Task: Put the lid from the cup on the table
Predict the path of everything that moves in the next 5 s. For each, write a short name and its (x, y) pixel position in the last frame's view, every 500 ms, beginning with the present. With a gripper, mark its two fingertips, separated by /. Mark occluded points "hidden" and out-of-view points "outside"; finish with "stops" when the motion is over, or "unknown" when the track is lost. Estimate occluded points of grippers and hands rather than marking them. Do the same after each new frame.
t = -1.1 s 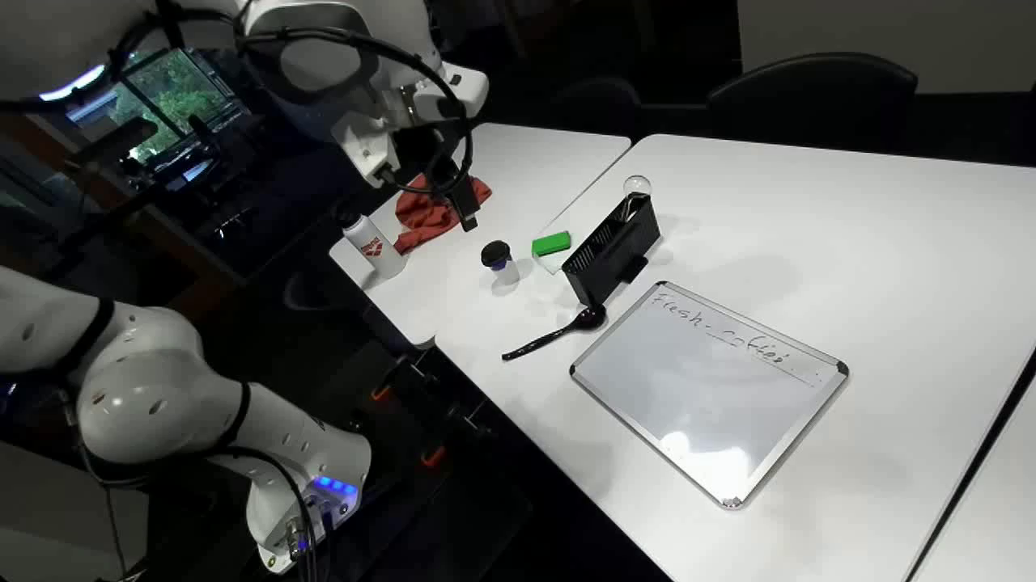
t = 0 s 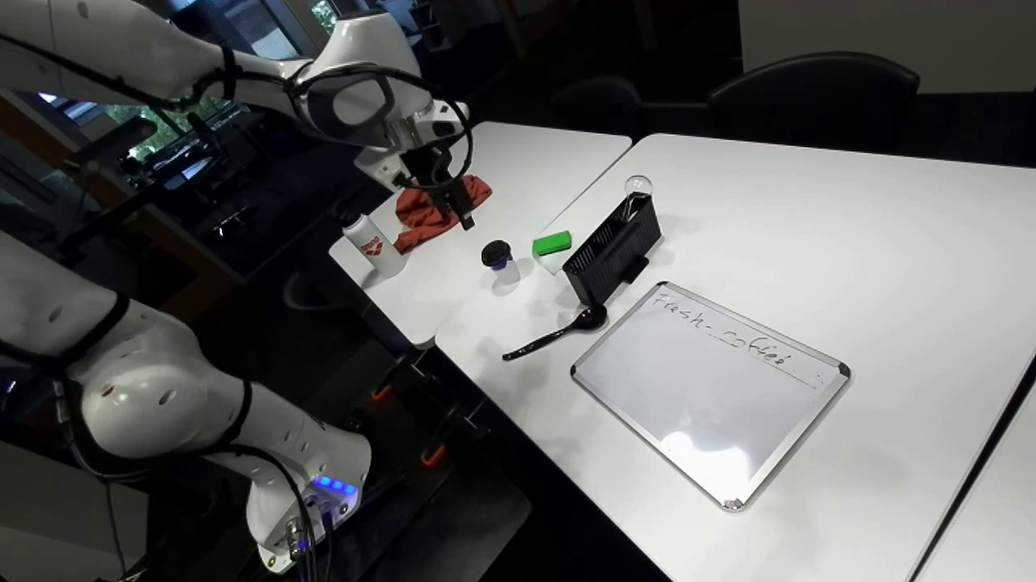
gripper: (470, 226)/(447, 212) (497, 247)/(472, 237) (497, 247)/(472, 238) (484, 241)/(462, 238) (495, 241)/(473, 240) (505, 244)/(484, 241) (506, 245)/(483, 240) (506, 246)/(484, 240) (505, 250)/(482, 244) stops

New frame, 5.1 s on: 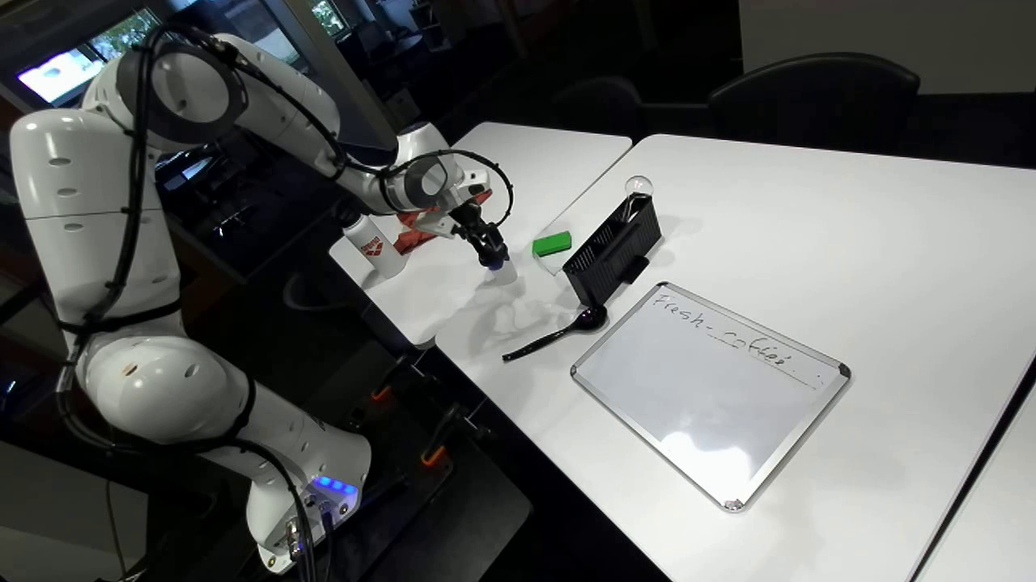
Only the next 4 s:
black round lid: (494, 254) (492, 254) (488, 246) (483, 237) (473, 229) (467, 247) (481, 300) (497, 336) (497, 336)
gripper: (501, 255)/(482, 250) (500, 255)/(482, 250) (499, 253)/(481, 249) (491, 237)/(473, 234) (480, 229)/(461, 226) (473, 247)/(456, 240) (470, 288)/(454, 276) (480, 305)/(462, 290) (482, 293)/(462, 280)

